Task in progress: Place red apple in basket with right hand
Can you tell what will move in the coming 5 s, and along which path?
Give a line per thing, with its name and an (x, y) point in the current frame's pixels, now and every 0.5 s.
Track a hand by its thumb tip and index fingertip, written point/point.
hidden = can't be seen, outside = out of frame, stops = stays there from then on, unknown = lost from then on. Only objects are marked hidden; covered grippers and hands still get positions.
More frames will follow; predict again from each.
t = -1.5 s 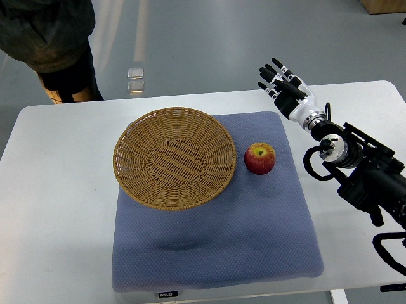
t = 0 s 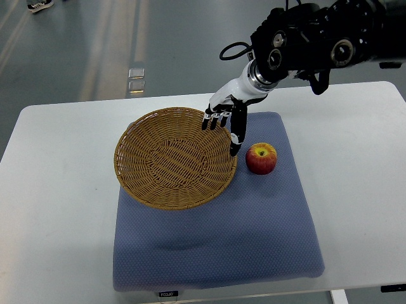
red apple: (260, 158) (260, 158) (260, 158) (260, 158) (259, 159) (269, 135) (246, 104) (200, 84) (175, 99) (168, 132) (170, 152)
black and white robot hand: (233, 154)/(204, 129) (252, 157)/(230, 130) (261, 164)/(244, 136) (264, 168)/(249, 141) (266, 171)/(253, 142) (277, 147)/(266, 118) (257, 116)/(241, 86) (212, 96)/(192, 65) (186, 112)/(168, 81) (180, 144)/(159, 116) (182, 164)/(161, 137)

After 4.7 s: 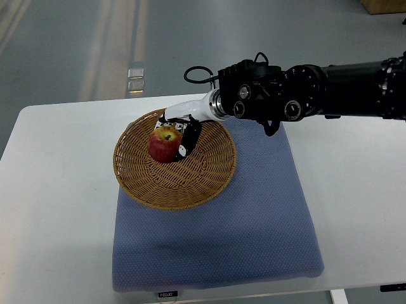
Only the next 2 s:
red apple: (165, 145) (174, 156) (176, 160) (179, 165) (181, 166)
black and white robot hand: (178, 157)/(156, 130) (185, 168)/(165, 141) (189, 172)/(168, 145) (189, 173)/(165, 145) (171, 158)/(143, 125)

